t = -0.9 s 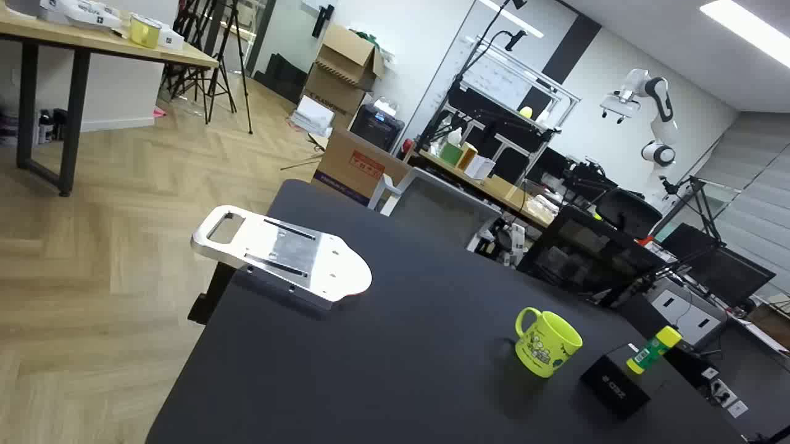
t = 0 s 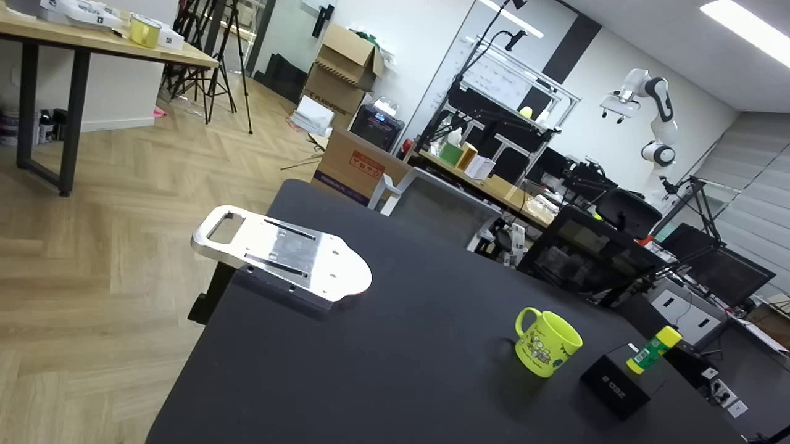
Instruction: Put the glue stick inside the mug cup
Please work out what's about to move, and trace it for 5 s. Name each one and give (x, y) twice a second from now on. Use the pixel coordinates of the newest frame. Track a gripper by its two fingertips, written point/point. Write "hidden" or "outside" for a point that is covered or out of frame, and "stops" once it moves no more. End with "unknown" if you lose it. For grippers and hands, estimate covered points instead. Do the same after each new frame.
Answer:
green and yellow glue stick: (654, 350) (654, 350) (654, 350) (654, 350) (654, 350) (655, 350) (665, 343) (676, 337) (635, 302) (585, 284) (585, 302)
black robot gripper: outside outside (663, 349)/(686, 372) (640, 321)/(665, 340) (647, 314)/(673, 329) (647, 321)/(681, 338) (665, 322)/(691, 334) (684, 323)/(700, 330) (641, 290)/(657, 297) (590, 271)/(605, 274) (589, 290)/(602, 287)

